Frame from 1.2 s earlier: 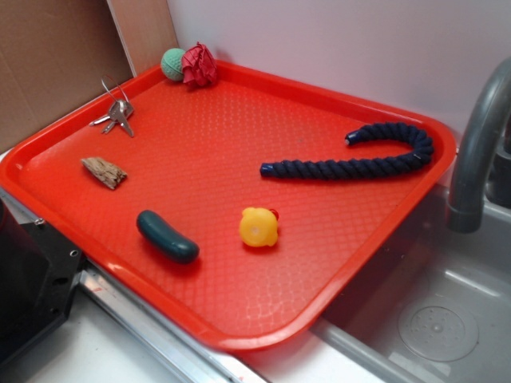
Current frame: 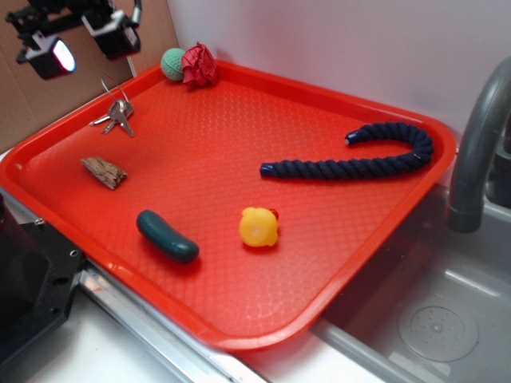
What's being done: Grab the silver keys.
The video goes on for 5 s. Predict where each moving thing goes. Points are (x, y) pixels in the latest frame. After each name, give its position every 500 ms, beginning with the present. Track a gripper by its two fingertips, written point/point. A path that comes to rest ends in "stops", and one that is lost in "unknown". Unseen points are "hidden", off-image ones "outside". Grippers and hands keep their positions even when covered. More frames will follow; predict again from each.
robot's right gripper: (75, 69)/(128, 52) (83, 87)/(135, 74) (83, 88)/(135, 74) (100, 105)/(151, 93) (105, 92)/(153, 78) (108, 76)/(155, 58) (107, 79)/(153, 63) (100, 83)/(147, 70) (70, 82)/(119, 71) (58, 82)/(108, 74) (83, 96)/(132, 90)

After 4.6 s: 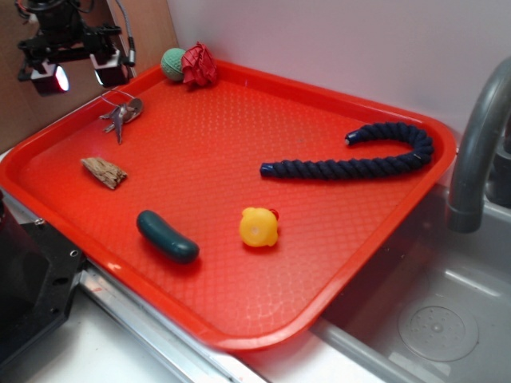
silver keys: (122, 113) (122, 113) (127, 112) (134, 105) (139, 100) (143, 97) (143, 96) (142, 100) (137, 121) (145, 114) (123, 77)
robot's right gripper: (63, 85)/(113, 77) (89, 96)/(138, 90) (117, 117)/(166, 110) (125, 114)/(173, 107) (120, 108)/(167, 98) (121, 103)/(159, 92) (126, 102)/(151, 94) (126, 103)/(147, 97) (128, 127)/(147, 124) (135, 102)/(153, 102) (111, 32)/(130, 32)

